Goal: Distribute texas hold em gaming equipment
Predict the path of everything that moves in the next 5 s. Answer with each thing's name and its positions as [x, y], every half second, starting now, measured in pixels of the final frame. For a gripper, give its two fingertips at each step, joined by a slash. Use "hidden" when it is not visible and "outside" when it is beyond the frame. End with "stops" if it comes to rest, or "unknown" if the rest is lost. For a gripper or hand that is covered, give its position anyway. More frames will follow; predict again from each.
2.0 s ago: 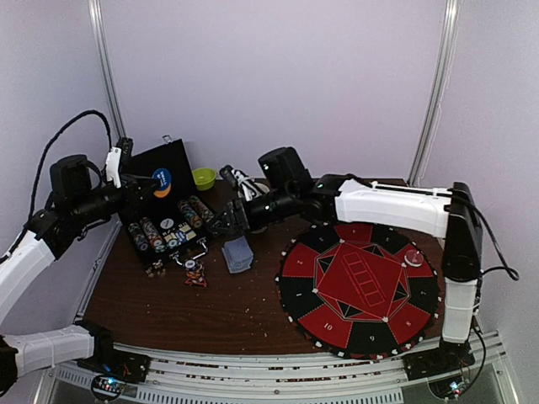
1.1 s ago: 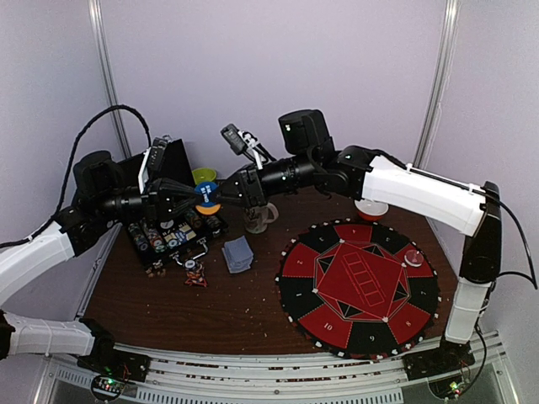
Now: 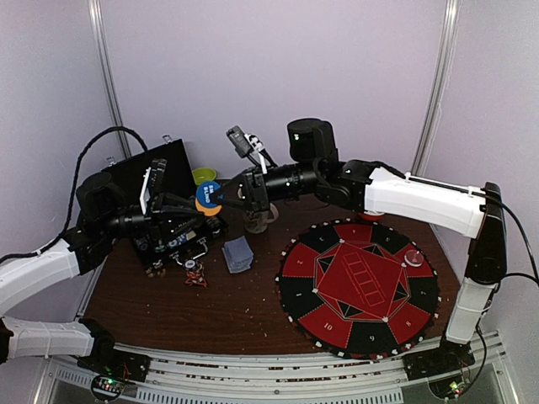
blue small blind button: [209, 194] [210, 193] [209, 196] [211, 202] [215, 196] [241, 186] [321, 187] [383, 219] [385, 229] [382, 257] [364, 334]
orange big blind button: [208, 204] [209, 203] [208, 206] [210, 210] [209, 210] [208, 214] [184, 196] [140, 175] [127, 176] [127, 178] [130, 179]
left gripper: [202, 210]/[203, 215] [206, 210]/[207, 215] [208, 212]/[209, 215] [210, 216]/[210, 220] [210, 216]/[210, 220] [208, 220]/[208, 224] [185, 203]/[185, 206] [143, 182]/[144, 184] [129, 182]/[130, 184] [130, 184]/[131, 186] [132, 185]/[133, 188]
right gripper: [211, 195]/[212, 199] [212, 194]/[213, 198] [211, 198]/[212, 202] [214, 203]/[215, 207] [218, 197]/[219, 201] [243, 187]/[244, 190] [321, 186]/[322, 190] [383, 217]/[384, 221] [385, 228]/[387, 231] [382, 255]/[384, 258] [365, 331]/[367, 335]

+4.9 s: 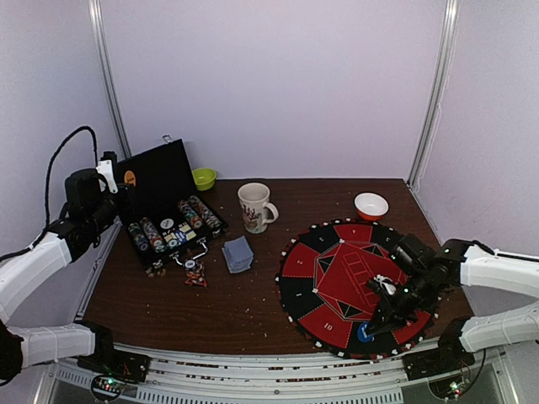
blue small blind button: [365, 332] [355, 344] [330, 340] [305, 333] [301, 337] stops
orange big blind button: [130, 179] [131, 180] [131, 180] [132, 180] [132, 179] [161, 177] [184, 197] [188, 204] [249, 188] [291, 205] [299, 223]
left gripper: [132, 185]/[133, 188] [133, 186]/[134, 188] [134, 186]/[135, 189] [134, 186]/[135, 188] [135, 185]/[136, 188] [163, 183]/[163, 186] [185, 203]/[185, 207] [189, 211]/[189, 215] [192, 191]/[193, 206] [176, 187]/[190, 197] [170, 186]/[187, 193]
right gripper: [366, 329]/[369, 333] [355, 341]/[358, 345] [330, 337]/[333, 341] [305, 325]/[310, 328] [299, 311]/[307, 315] [254, 214]/[256, 221] [194, 195]/[196, 202] [188, 196]/[189, 201] [249, 179]/[250, 182] [292, 198]/[294, 202] [302, 216]/[305, 220]

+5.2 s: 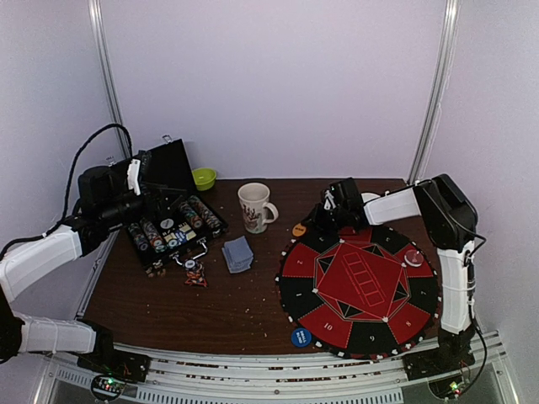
left gripper: [169, 186]/[186, 193] [165, 184]/[183, 191] [161, 192]/[180, 195] [169, 232]/[186, 228] [182, 266]/[197, 259] [191, 277]/[205, 271] [192, 278]/[204, 273] [192, 278]/[203, 274] [188, 274]/[199, 269] [211, 296]/[226, 292] [244, 329]/[265, 325]
right gripper: [302, 222]/[306, 226] [316, 209]/[323, 216] [341, 191]/[348, 200] [356, 202]/[362, 215] [359, 218]/[369, 229] [362, 232]/[377, 239] [362, 234]/[377, 240] [362, 233]/[377, 239] [361, 228]/[375, 230] [362, 228]/[377, 229] [365, 231]/[379, 232]

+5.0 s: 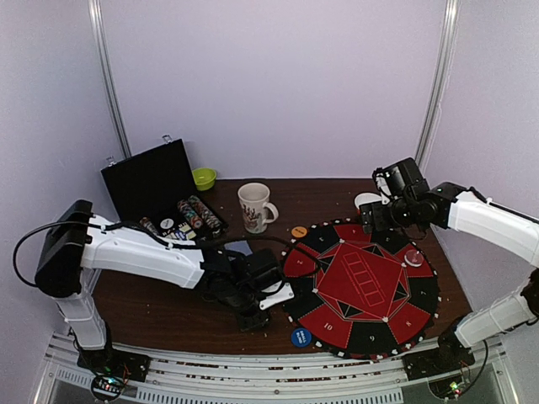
left gripper: [244, 329]/[264, 325] [254, 334]/[276, 332] [251, 336]/[274, 335] [252, 337]/[275, 335] [254, 336]/[277, 335] [255, 335]/[279, 333] [255, 335]/[280, 333] [257, 337]/[282, 333] [254, 329]/[281, 325] [227, 293]/[252, 287] [173, 248]/[188, 239]
right gripper: [365, 231]/[379, 231] [368, 236]/[382, 237] [368, 238]/[382, 239] [368, 239]/[382, 240] [367, 240]/[382, 241] [367, 241]/[382, 241] [367, 241]/[382, 241] [368, 241]/[382, 241] [366, 238]/[380, 239] [334, 246]/[348, 250] [246, 303]/[260, 318]

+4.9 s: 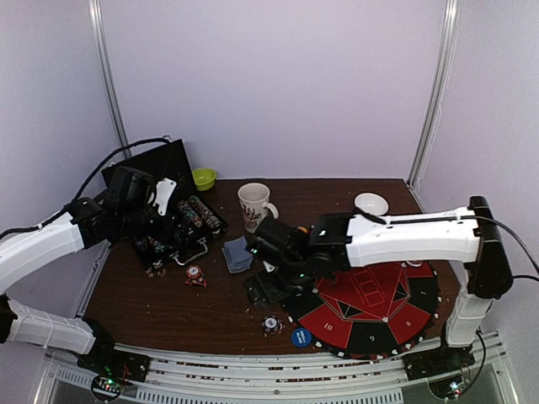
left gripper: [173, 244]/[188, 235] [174, 259]/[189, 252] [175, 261]/[190, 253] [176, 261]/[190, 253] [179, 268]/[194, 260] [186, 282]/[202, 274] [192, 284]/[204, 279] [193, 284]/[205, 280] [198, 264]/[211, 259] [255, 253]/[267, 247] [282, 249]/[294, 242]
right gripper: [248, 296]/[262, 309] [242, 322]/[257, 343] [250, 320]/[264, 339] [257, 319]/[271, 335] [261, 316]/[275, 333] [263, 311]/[278, 330] [281, 309]/[298, 326] [285, 301]/[301, 317] [311, 270]/[322, 283] [339, 251]/[349, 261] [352, 246]/[363, 255]

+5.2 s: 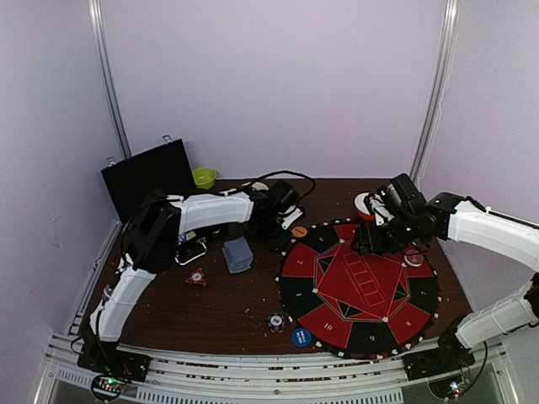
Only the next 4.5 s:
left gripper: [277, 247]/[289, 241] [276, 245]/[288, 238] [275, 246]/[290, 237] [266, 223]/[284, 214] [220, 196]/[236, 186] [174, 205]/[190, 199] [156, 225]/[172, 221] [173, 256]/[189, 251] [183, 273]/[198, 269] [189, 280]/[204, 278]
right gripper: [352, 247]/[363, 255] [353, 246]/[365, 255] [354, 246]/[365, 255] [357, 240]/[369, 249] [363, 231]/[374, 243] [357, 208]/[368, 223] [347, 190]/[360, 206] [336, 183]/[350, 199] [331, 182]/[345, 198] [329, 185]/[344, 200]

